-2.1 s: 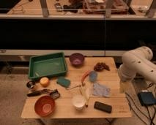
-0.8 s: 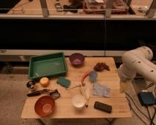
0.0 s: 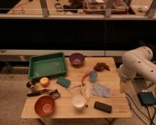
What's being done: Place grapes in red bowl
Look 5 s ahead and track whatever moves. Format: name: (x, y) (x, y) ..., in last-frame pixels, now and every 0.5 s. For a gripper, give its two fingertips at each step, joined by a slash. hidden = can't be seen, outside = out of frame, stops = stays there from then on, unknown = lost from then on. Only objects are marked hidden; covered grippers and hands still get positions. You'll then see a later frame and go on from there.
robot's right gripper: (120, 90)/(116, 73) (120, 90)/(116, 72) (117, 80)/(113, 62) (109, 69)/(106, 53) (109, 69)/(106, 53) (104, 69)/(100, 55) (101, 69)/(97, 57) (101, 69)/(97, 57) (101, 71)/(97, 59) (102, 72)/(98, 61) (101, 73)/(98, 62)

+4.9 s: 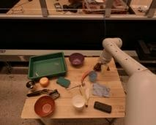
robot's right gripper: (101, 73)/(98, 61) (100, 72)/(98, 65) (99, 68)/(99, 68) (99, 68)/(99, 67) (100, 71)/(98, 63) (100, 72)/(97, 59) (99, 72)/(96, 60) (99, 72)/(95, 60) (99, 73)/(96, 61) (100, 74)/(97, 63) (100, 75)/(97, 64)

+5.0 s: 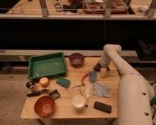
bunch of dark red grapes: (101, 67) (102, 69) (102, 69) (104, 68) (107, 67) (103, 67) (89, 68) (79, 72) (76, 75) (67, 79) (49, 86)
robot's right gripper: (100, 75)/(97, 64) (99, 73)/(97, 67) (98, 70)/(98, 69) (102, 67)/(102, 67) (107, 66)/(107, 65) (104, 66)/(104, 64) (88, 65)/(88, 64) (75, 72)/(74, 71) (74, 73)/(73, 72) (68, 75)/(68, 74) (48, 82)/(47, 81)

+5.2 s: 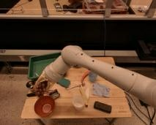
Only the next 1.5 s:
bunch of dark red grapes: (42, 89) (41, 97) (50, 102) (51, 103)
robot's right gripper: (40, 87)/(39, 86) (39, 94)/(37, 94) (49, 102)/(48, 102) (49, 103)/(48, 103)

